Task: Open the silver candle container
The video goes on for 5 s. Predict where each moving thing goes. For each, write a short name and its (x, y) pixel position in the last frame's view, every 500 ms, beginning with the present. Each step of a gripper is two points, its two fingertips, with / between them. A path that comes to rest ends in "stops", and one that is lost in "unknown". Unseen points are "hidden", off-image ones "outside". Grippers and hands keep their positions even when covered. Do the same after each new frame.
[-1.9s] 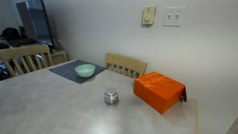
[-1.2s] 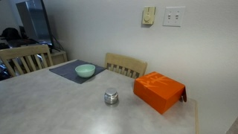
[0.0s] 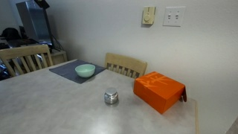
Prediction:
gripper: (48, 6)/(44, 5) (65, 34)/(61, 27) (74, 39)/(74, 33) (84, 48)/(85, 44) (84, 51)/(82, 48) (97, 54)/(85, 54) (106, 62)/(93, 62) (109, 69)/(96, 67) (117, 66)/(104, 62) (115, 73)/(104, 68) (114, 83)/(104, 77)

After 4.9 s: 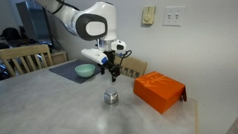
round silver lid: (111, 91) (111, 91) (111, 91) (111, 91) (111, 91) (111, 91) (108, 89) (104, 86) (101, 83) (92, 87) (92, 89)
silver candle jar: (111, 97) (111, 97) (111, 97) (111, 97) (111, 97) (111, 97) (110, 96) (109, 95) stops
gripper: (114, 81)/(103, 75) (117, 87)/(107, 80) (115, 92)/(106, 84) (113, 93)/(106, 85) (112, 97)/(106, 88) (111, 97)/(107, 89) (110, 96)/(107, 90) (107, 92)/(103, 87) (102, 88)/(98, 83) (94, 90)/(89, 86) (94, 93)/(89, 89)

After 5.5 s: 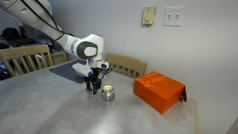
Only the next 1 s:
gripper: (94, 94)/(89, 90) (95, 94)/(87, 88) (98, 86)/(89, 82)

